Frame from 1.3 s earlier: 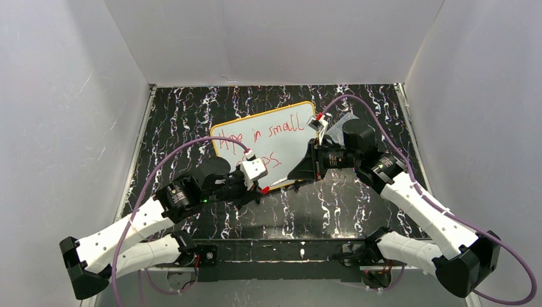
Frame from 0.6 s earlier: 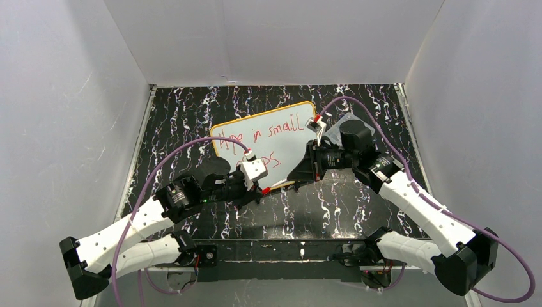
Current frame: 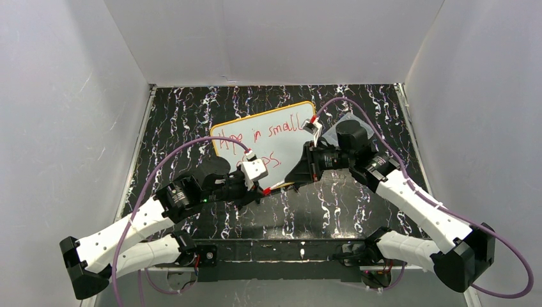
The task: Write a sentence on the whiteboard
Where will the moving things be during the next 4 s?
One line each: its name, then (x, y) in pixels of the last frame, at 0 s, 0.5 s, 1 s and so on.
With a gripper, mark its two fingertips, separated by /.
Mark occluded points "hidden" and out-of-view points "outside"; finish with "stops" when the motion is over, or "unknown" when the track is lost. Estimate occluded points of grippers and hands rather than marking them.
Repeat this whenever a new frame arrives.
white marker with red cap: (279, 185) (280, 186) (282, 187) (282, 188) (282, 190) (296, 194) (315, 199) (318, 208) (319, 210)
robot's left gripper: (264, 193)/(265, 194) (267, 194)/(268, 196) (268, 196)/(269, 198) (269, 197)/(269, 198) (269, 198)/(270, 199) (260, 170)/(272, 188) (201, 139)/(226, 142) (165, 145)/(192, 136) (161, 149)/(188, 139)
robot's right gripper: (285, 179)/(286, 178) (282, 183)/(282, 182) (281, 186)/(281, 185) (281, 187)/(281, 186) (281, 188)/(281, 187) (291, 193)/(293, 192) (311, 192)/(321, 192) (331, 165)/(354, 167) (345, 139)/(371, 140)

